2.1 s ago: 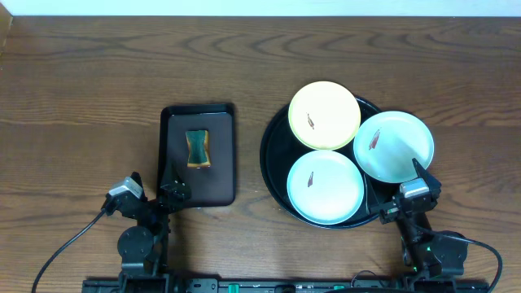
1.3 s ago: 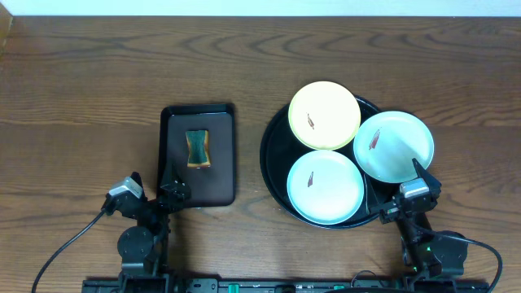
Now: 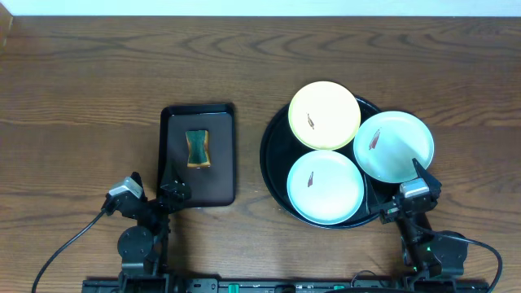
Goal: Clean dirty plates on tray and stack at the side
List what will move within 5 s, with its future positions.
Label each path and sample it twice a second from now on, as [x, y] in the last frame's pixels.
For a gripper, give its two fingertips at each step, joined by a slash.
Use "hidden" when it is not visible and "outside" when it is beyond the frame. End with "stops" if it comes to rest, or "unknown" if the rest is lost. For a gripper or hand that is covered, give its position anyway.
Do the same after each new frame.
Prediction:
robot's left gripper: [137, 171]/[172, 161] [147, 168]/[183, 163] [124, 152]/[173, 145] [150, 140]/[188, 132] [163, 141]/[195, 134] [182, 150]/[210, 146] [200, 157]/[203, 157] [190, 149]/[211, 146] [187, 139]/[214, 135] [197, 132]/[205, 131] [188, 145]/[206, 142]
robot's right gripper: [368, 174]/[412, 161] [367, 177]/[410, 165] [389, 159]/[438, 150] [377, 159]/[392, 161] [357, 180]/[376, 183] [361, 173]/[381, 175] stops

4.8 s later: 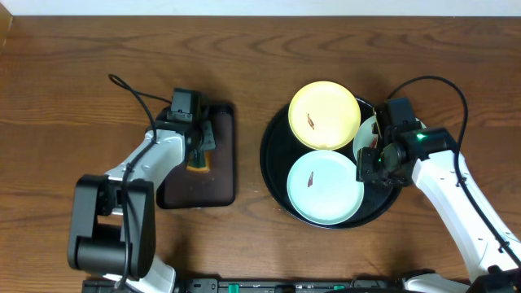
green and yellow sponge: [199, 154] [199, 157] [199, 160] [199, 160] [199, 161] [199, 161] [199, 161] [199, 160] [195, 150] [190, 133] [184, 114]
robot's left gripper: [197, 139]/[204, 138] [185, 146]/[205, 143] [189, 158]/[207, 155] [191, 156]/[206, 154] [191, 158]/[206, 156] [193, 158]/[208, 156] [194, 157]/[209, 155] [200, 156]/[201, 156] [197, 143]/[198, 143] [192, 127]/[193, 127] [185, 108]/[186, 107]
robot's right gripper: [359, 171]/[384, 174] [359, 171]/[384, 174] [359, 173]/[385, 176] [360, 173]/[386, 176] [360, 173]/[386, 176] [360, 173]/[386, 176] [360, 174]/[387, 178] [361, 179]/[388, 182] [354, 194]/[378, 196] [356, 192]/[377, 193] [360, 182]/[379, 183]

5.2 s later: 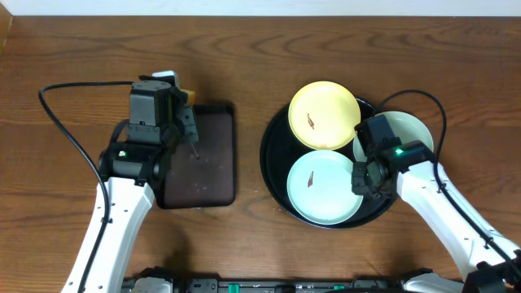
green and yellow sponge: [182, 112] [184, 115] [184, 114] [184, 113] [184, 115] [183, 114] [176, 110] [175, 108] [178, 115] [181, 122] [187, 121]
robot's left gripper: [184, 108]/[186, 108] [186, 110]/[187, 110] [185, 110]/[187, 110] [185, 109]/[187, 108] [185, 111]/[187, 110] [185, 111]/[187, 111] [176, 104]/[177, 103] [173, 95]/[175, 95] [170, 102]/[171, 102] [184, 120]/[185, 120] [188, 120]/[189, 120]
robot's right gripper: [361, 184]/[377, 185] [359, 191]/[367, 192] [358, 197]/[362, 197] [358, 191]/[358, 191] stops

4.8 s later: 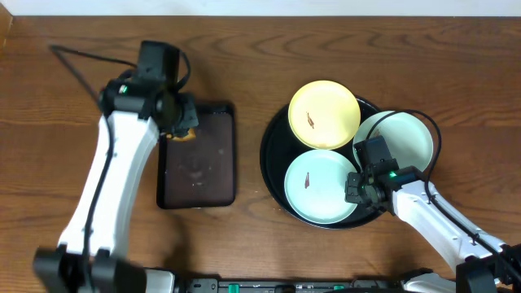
green and yellow sponge: [181, 121] [198, 121] [254, 144] [297, 168] [303, 177] [303, 177] [302, 178] [305, 180] [308, 181] [313, 182] [317, 183]
robot's left gripper: [182, 115]/[184, 115] [188, 116]/[190, 115] [269, 134]/[271, 134] [310, 173]/[311, 174] [307, 175]/[309, 175] [304, 175]/[305, 175] [306, 178]/[307, 178] [311, 180]/[313, 181] [314, 181]/[315, 182] [319, 182]/[320, 182] [322, 182]/[323, 183]

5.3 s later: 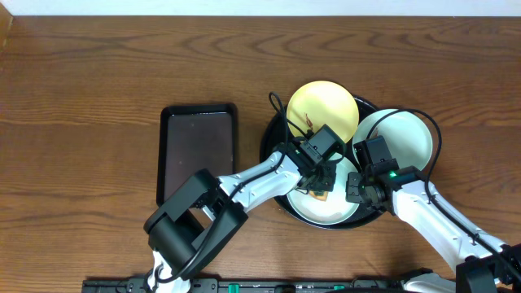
green and yellow sponge: [320, 183] [331, 173] [277, 158] [216, 141] [196, 140] stops
pale green plate: [323, 187] [323, 187] [323, 187] [327, 181] [335, 167] [333, 151] [330, 136] [326, 135] [323, 135] [416, 126] [477, 124]
robot's left gripper: [326, 182]/[328, 183] [333, 173]/[334, 173] [278, 154]/[280, 154] [200, 131]/[202, 131] [195, 134]/[196, 134] stops
robot's right gripper: [359, 190]/[359, 190] [359, 190]/[359, 190] [358, 191]/[360, 191] [359, 192]/[359, 192] [375, 162]/[375, 162] [380, 140]/[380, 140] [348, 131]/[348, 131] [346, 127]/[346, 127] [336, 133]/[336, 133] [486, 117]/[486, 117] [517, 153]/[517, 153]

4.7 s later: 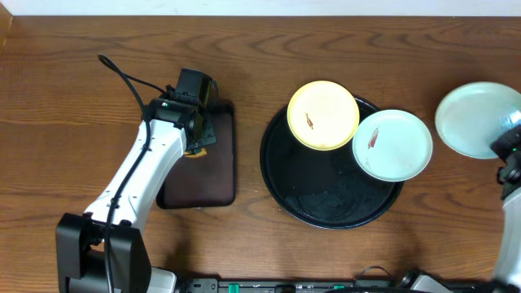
green and yellow sponge: [196, 140] [196, 140] [196, 140] [196, 140] [196, 140] [196, 140] [197, 141] [197, 141] [198, 140] [214, 139] [266, 144]
pale green plate: [479, 120] [475, 127] [471, 134] [468, 140] stops
yellow plate: [323, 116] [323, 116] [323, 116] [323, 116] [322, 119] [318, 135] [311, 142] [310, 148] [310, 155] stops
robot's left gripper: [194, 134]/[196, 134] [194, 134]/[196, 134] [194, 134]/[196, 134] [194, 135]/[196, 135] [194, 135]/[196, 135] [194, 135]/[196, 135] [196, 135]/[197, 135] [196, 135]/[198, 135] [198, 134]/[200, 134] [214, 134]/[215, 134] [283, 135]/[284, 136]
robot's right gripper: outside [508, 150]/[514, 156] [434, 80]/[447, 81] [351, 97]/[364, 92] [354, 103]/[354, 103] [355, 129]/[355, 129] [348, 141]/[348, 141] [346, 155]/[349, 155] stops

